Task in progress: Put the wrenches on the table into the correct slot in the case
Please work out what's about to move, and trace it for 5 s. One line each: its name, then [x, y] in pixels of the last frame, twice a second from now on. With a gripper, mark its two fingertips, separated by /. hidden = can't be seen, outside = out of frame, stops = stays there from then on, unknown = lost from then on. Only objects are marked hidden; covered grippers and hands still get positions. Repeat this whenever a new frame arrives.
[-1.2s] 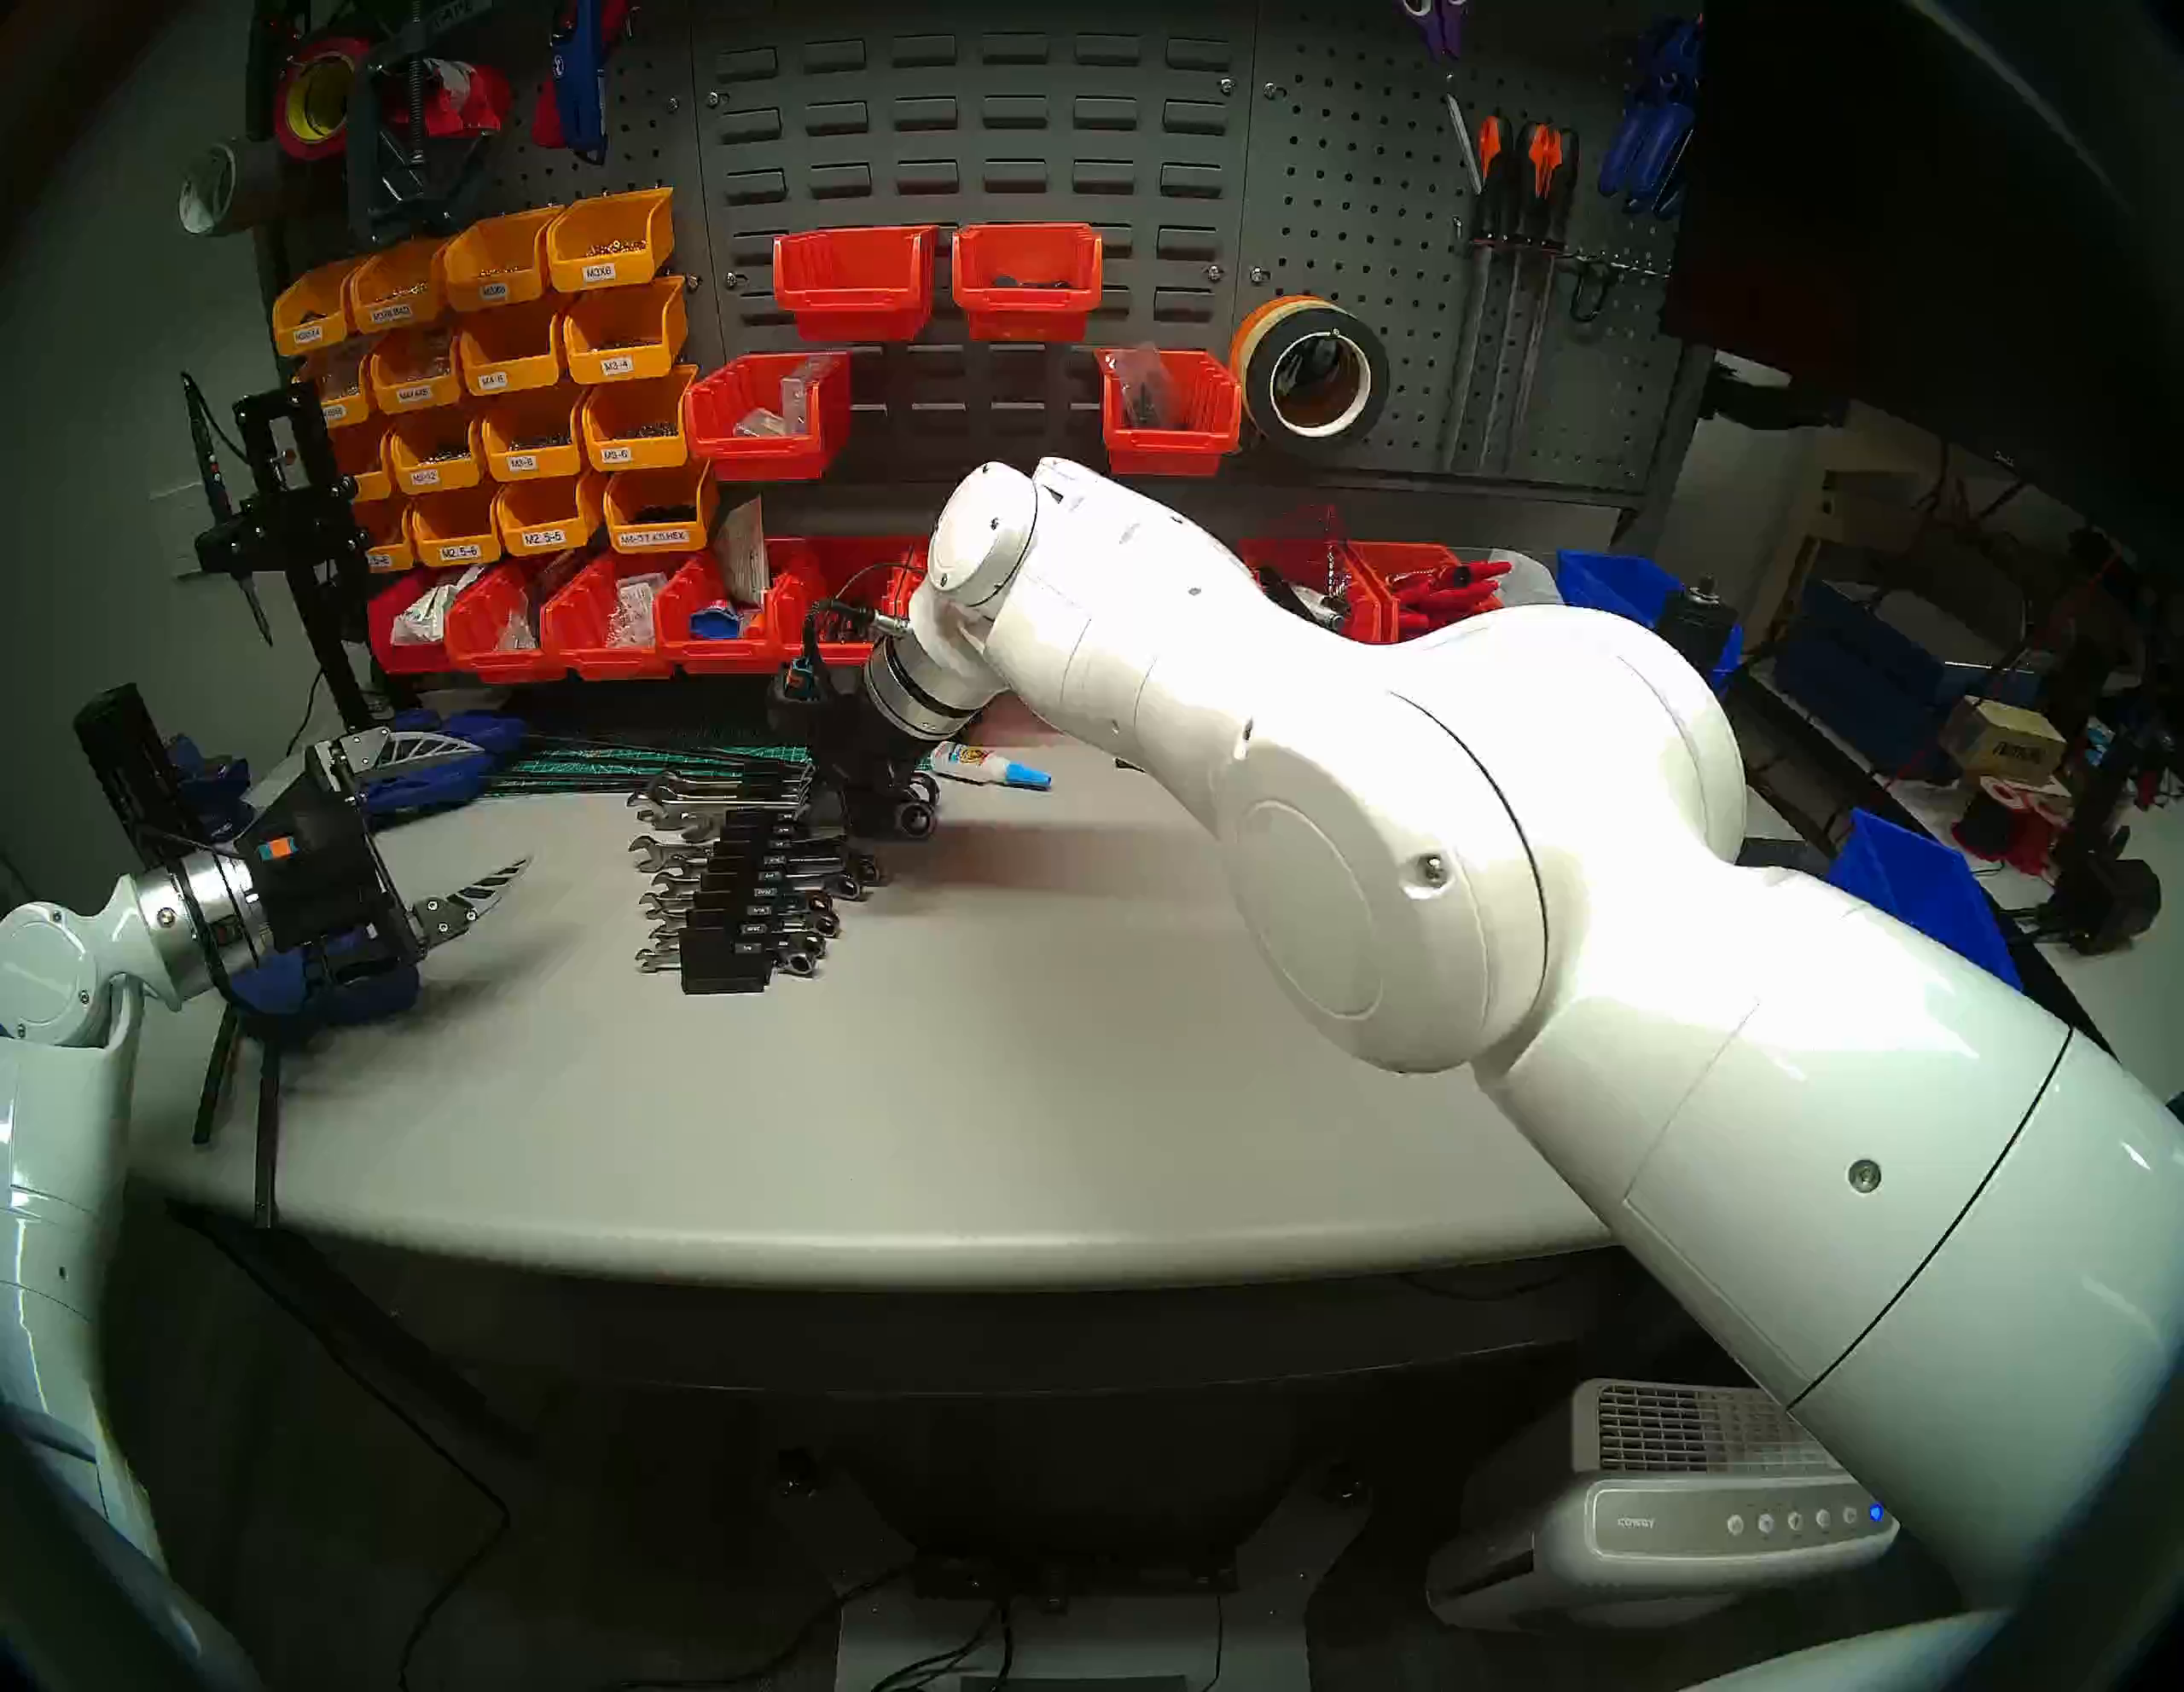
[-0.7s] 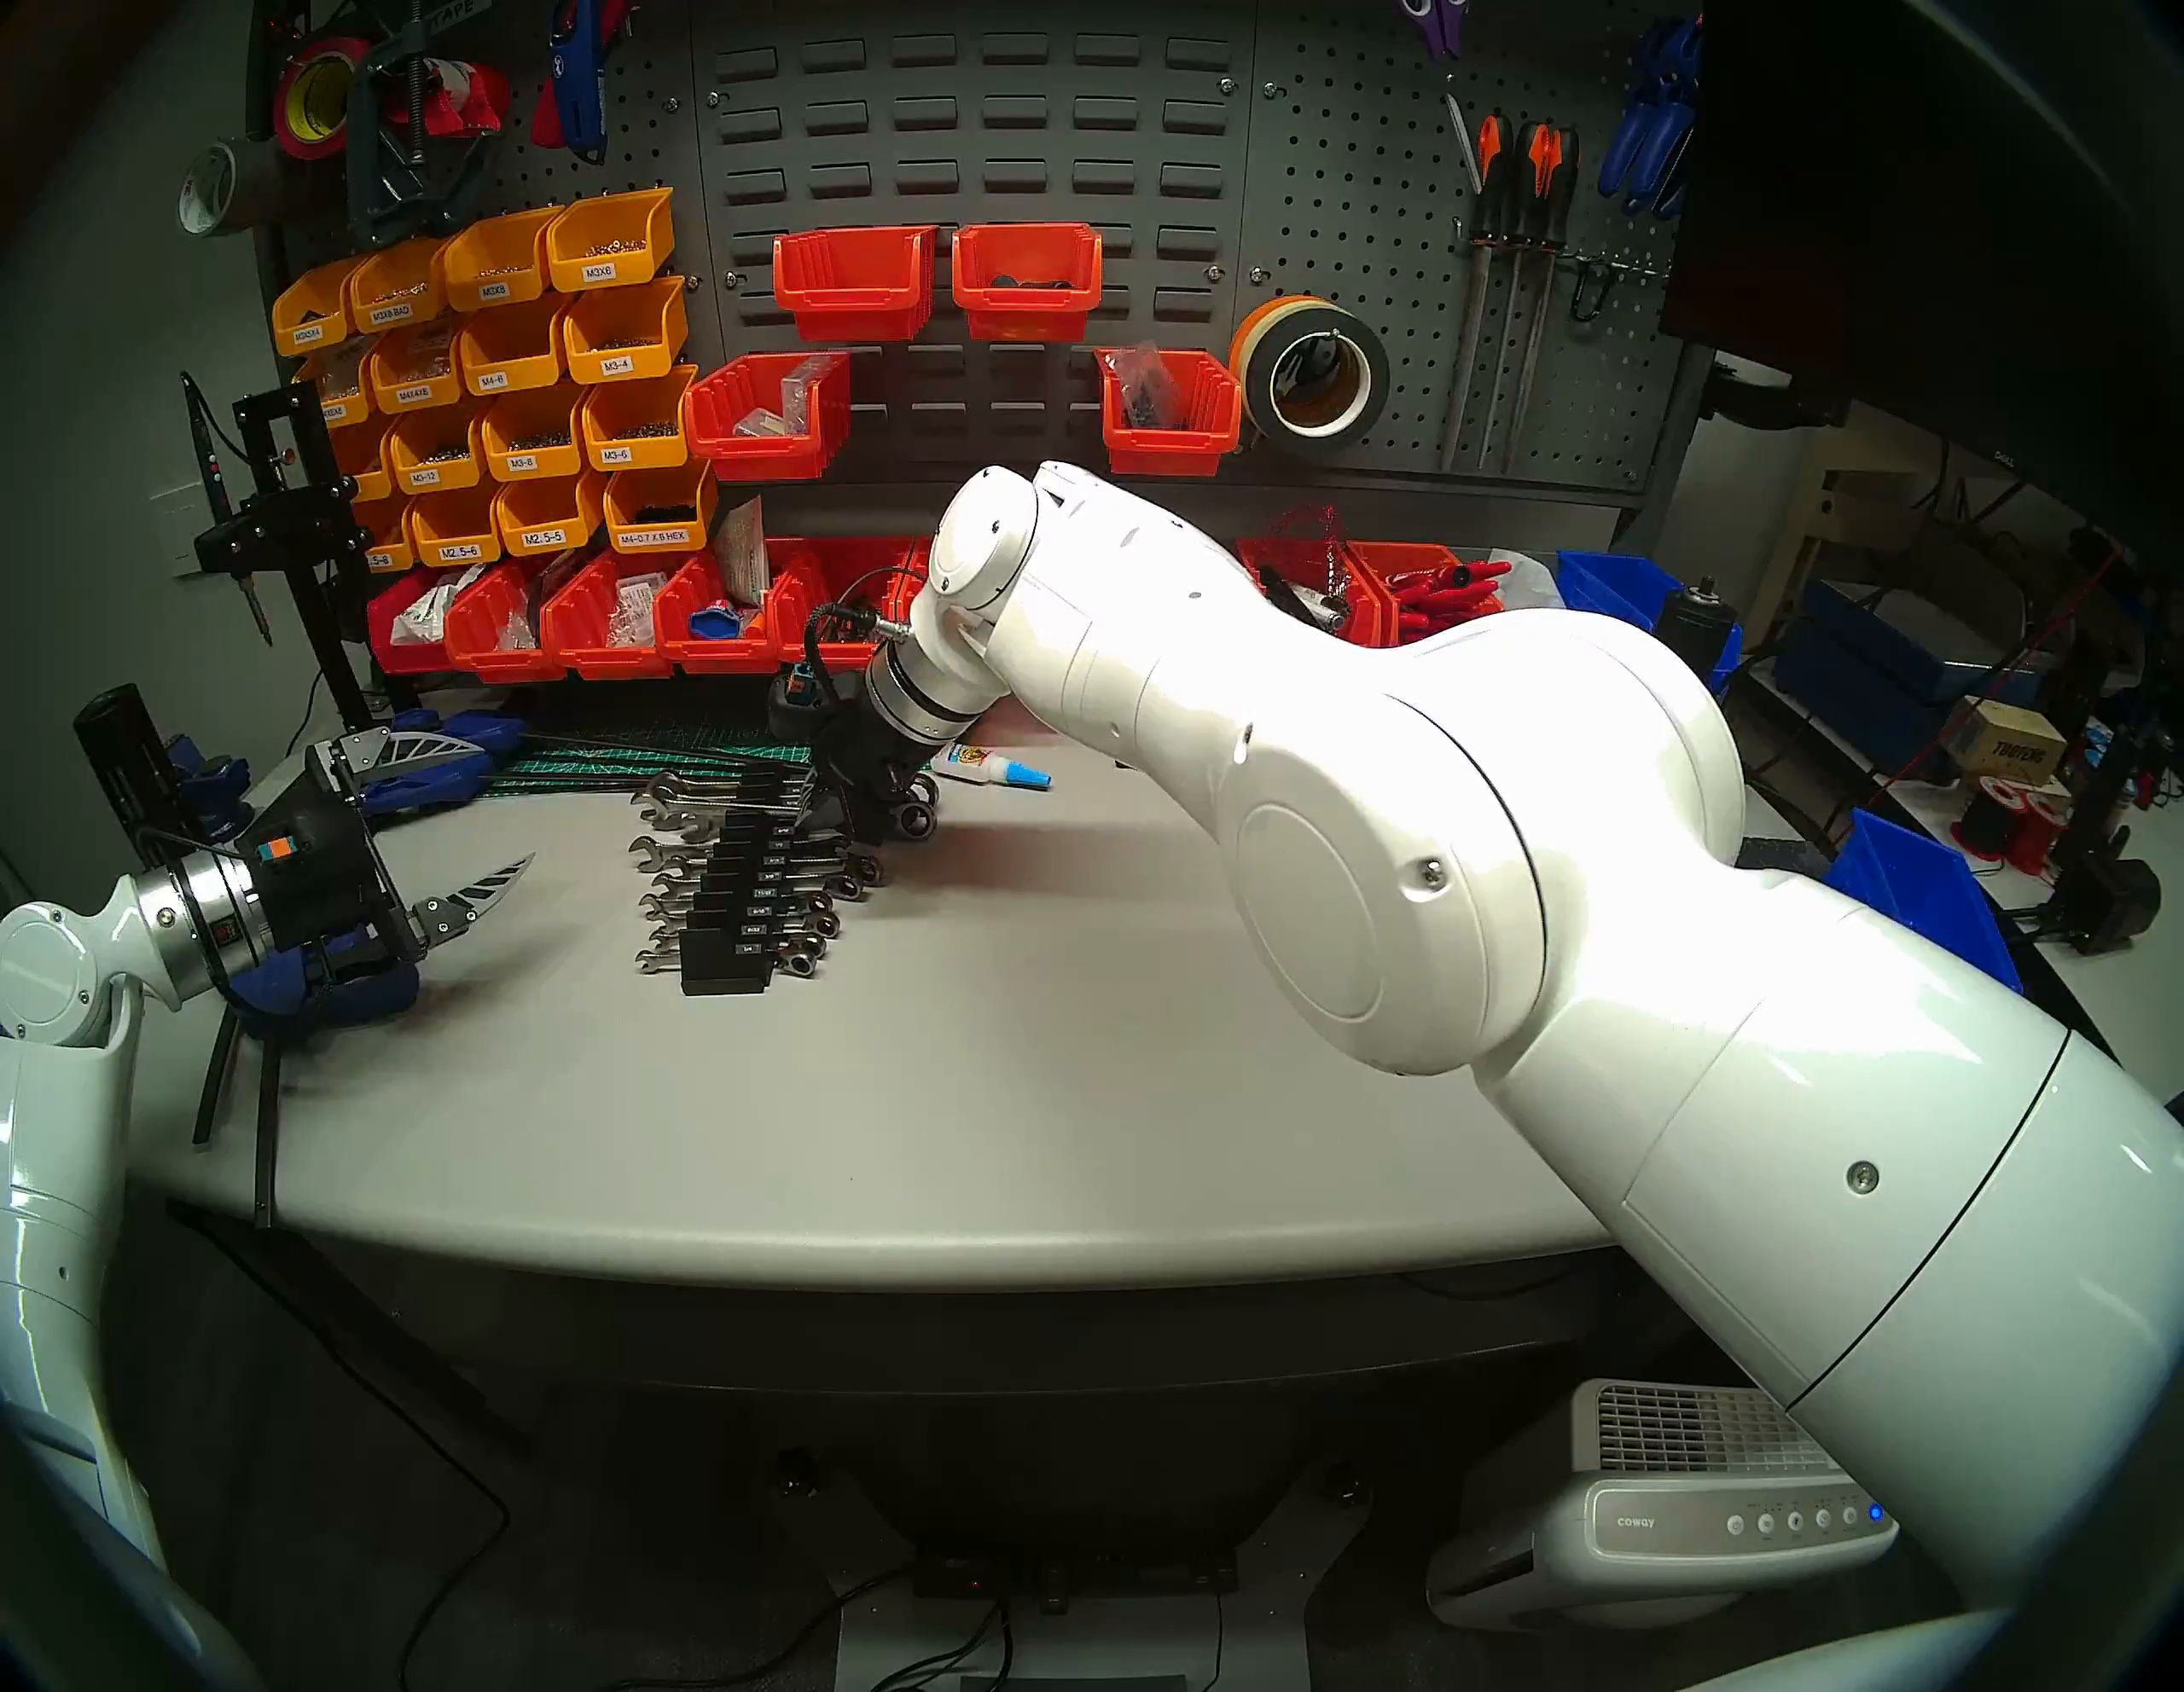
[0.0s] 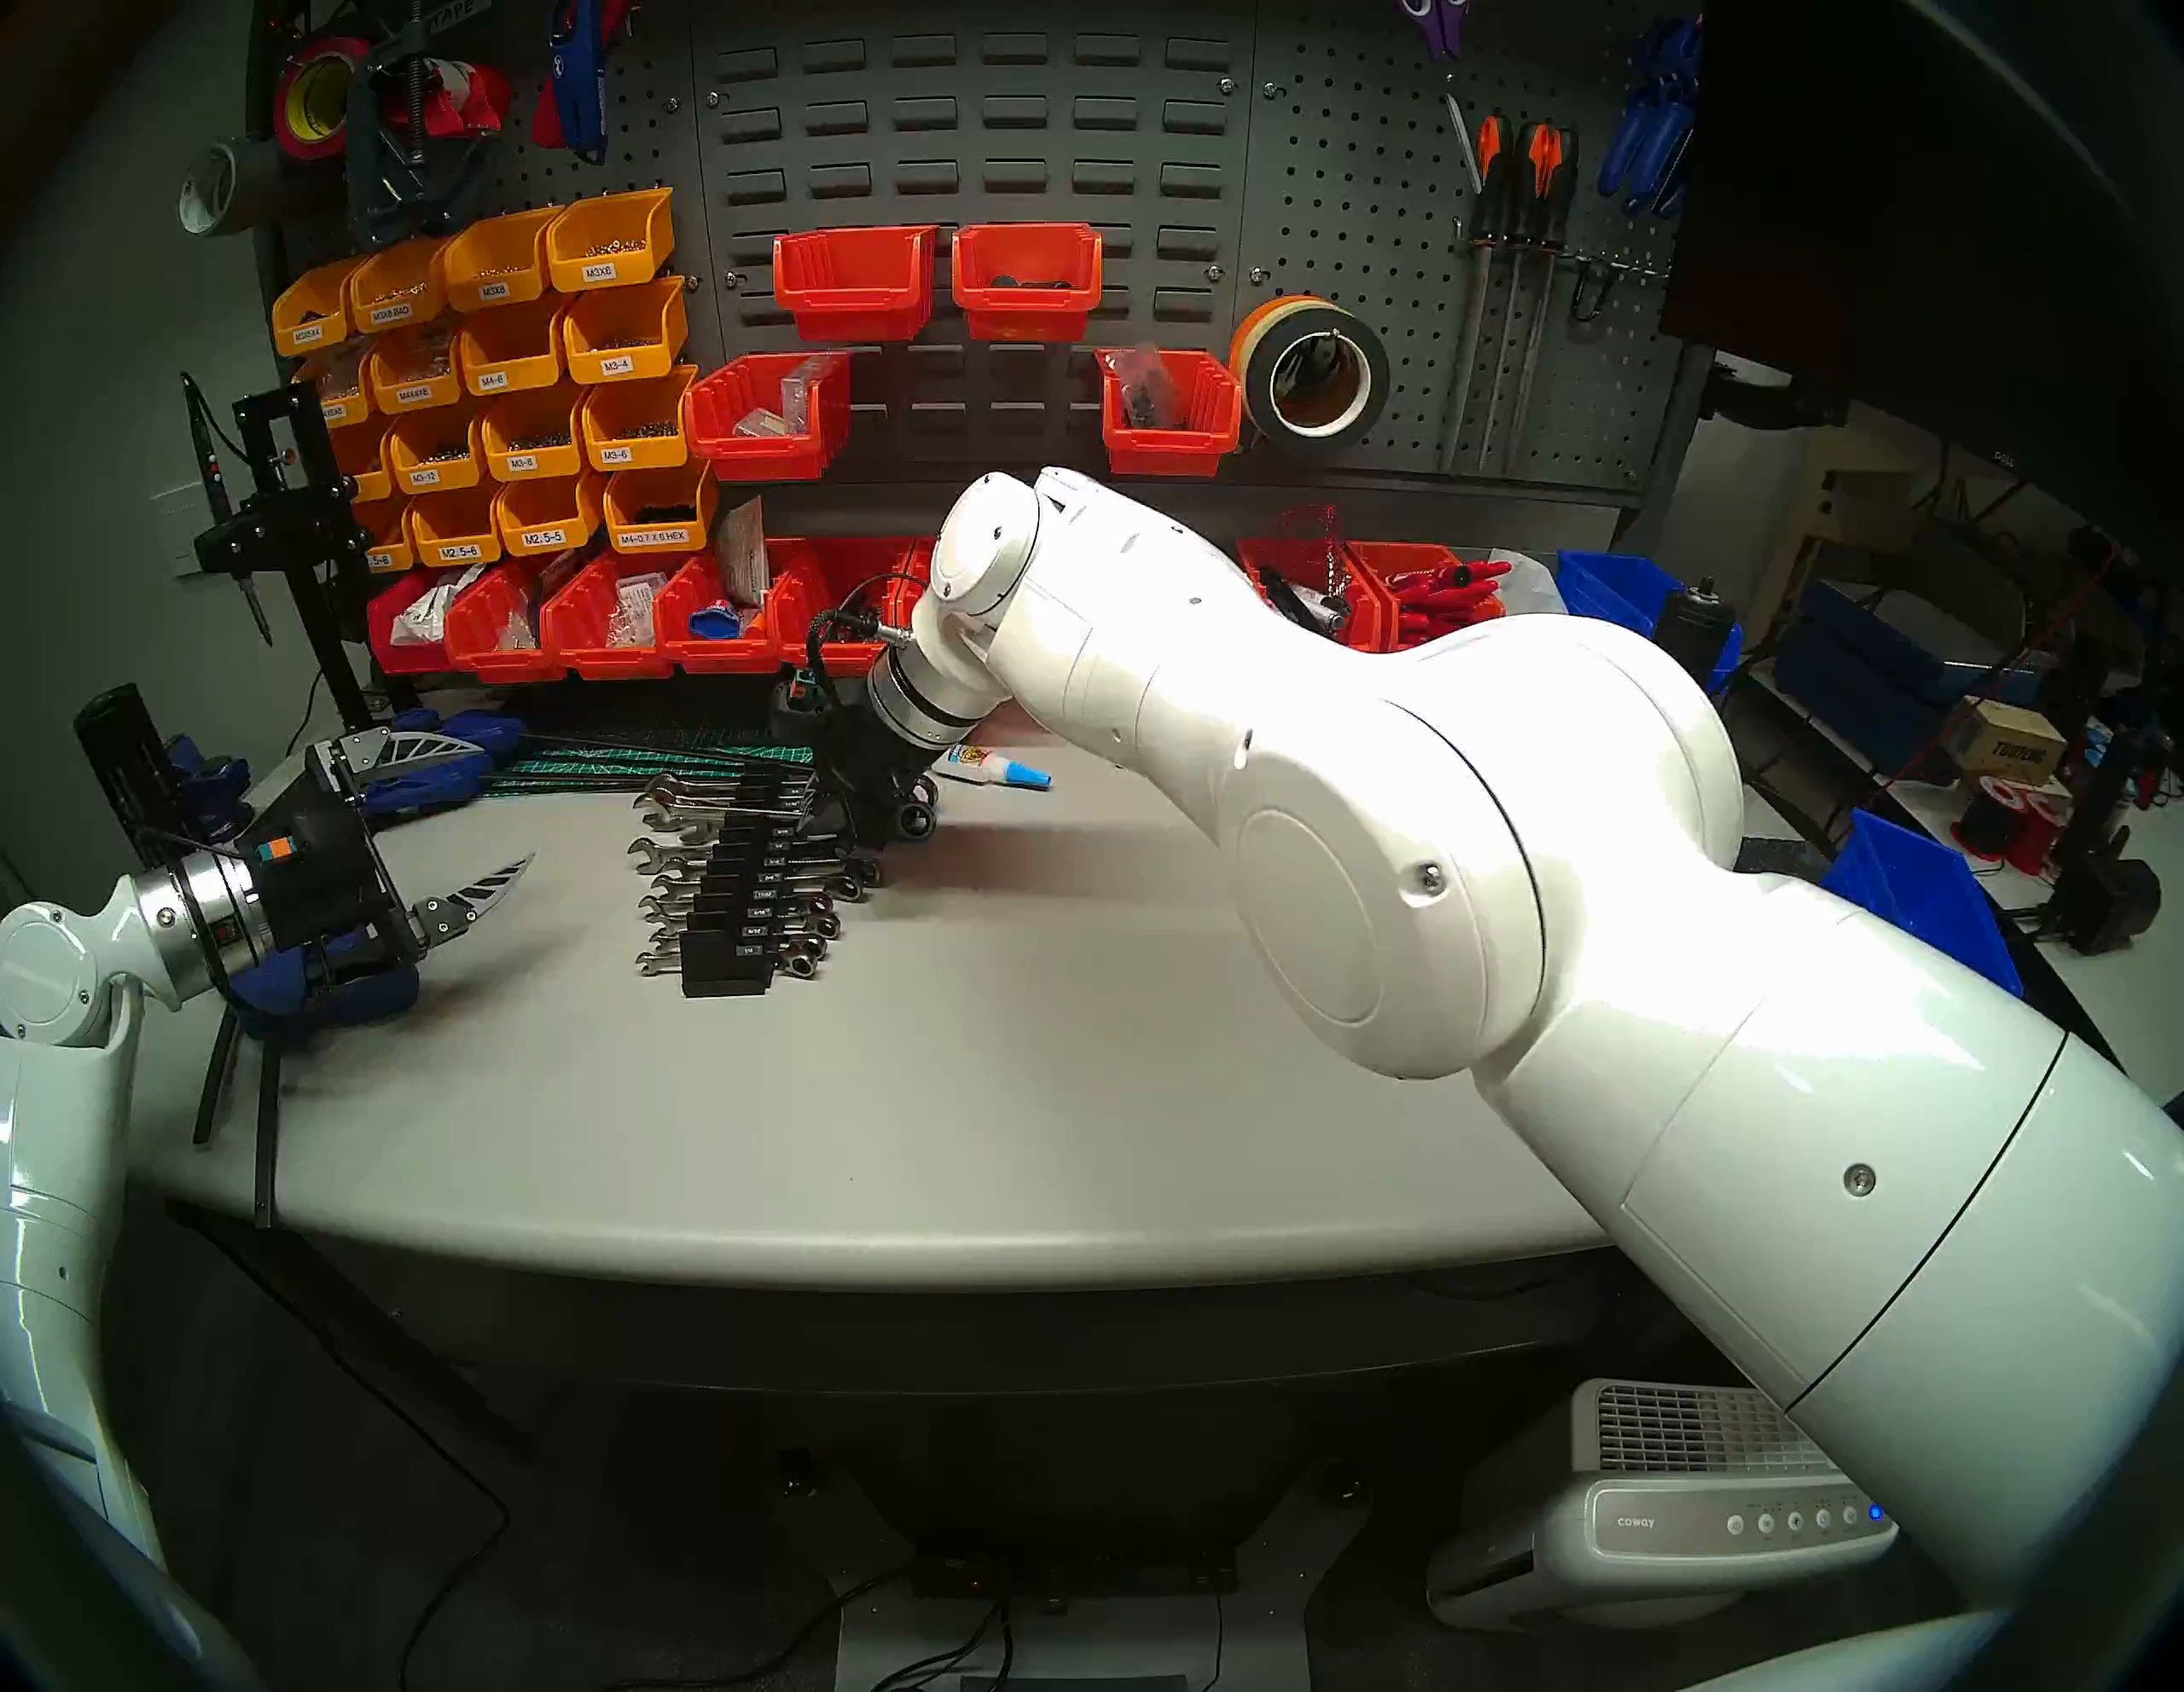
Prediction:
robot's right gripper: [826, 805]/[826, 808] [826, 806]/[826, 808] [826, 806]/[826, 808] [826, 806]/[826, 808] [827, 808]/[827, 810] [826, 801]/[827, 817] [824, 789]/[825, 814] [823, 772]/[824, 822] [840, 749]/[841, 801] [849, 717]/[850, 775] [841, 677]/[843, 763]

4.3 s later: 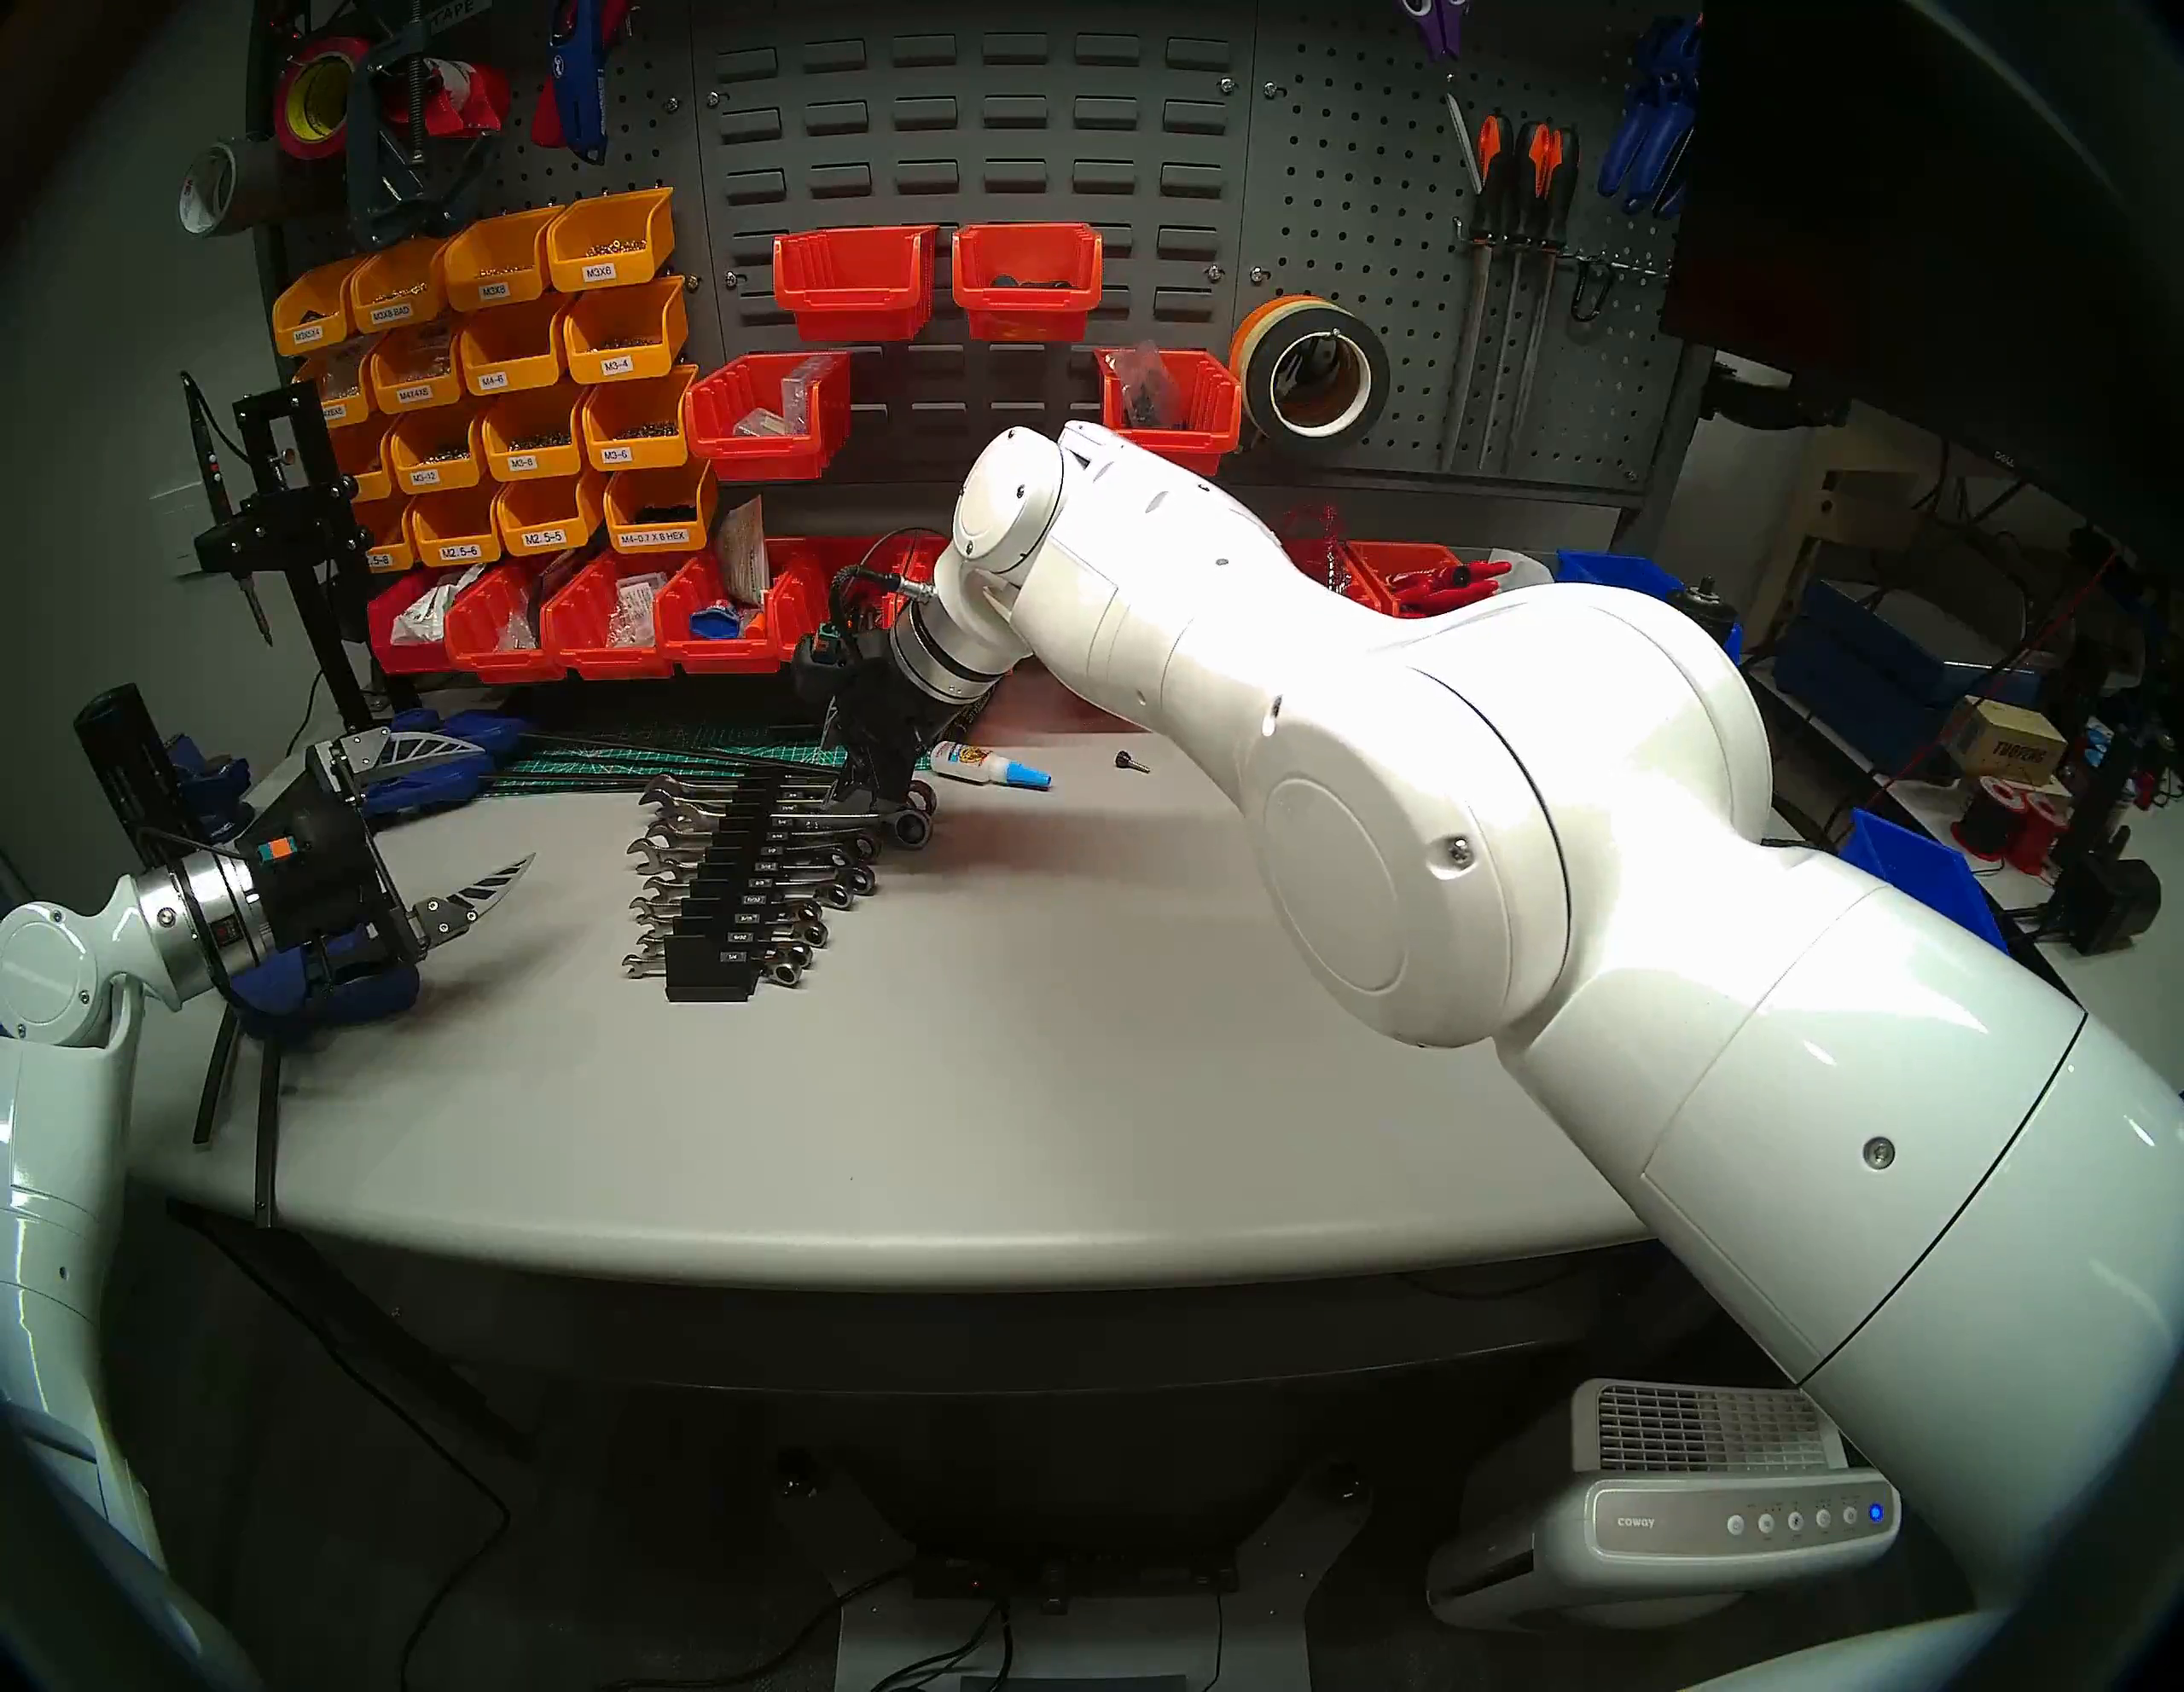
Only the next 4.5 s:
robot's right gripper: [849, 730]/[850, 784] [845, 690]/[846, 773] [833, 647]/[837, 735] [829, 587]/[831, 677] [830, 540]/[828, 631] [823, 498]/[815, 591] [826, 490]/[808, 580] [820, 504]/[790, 590] [809, 534]/[769, 616] [814, 526]/[768, 609]

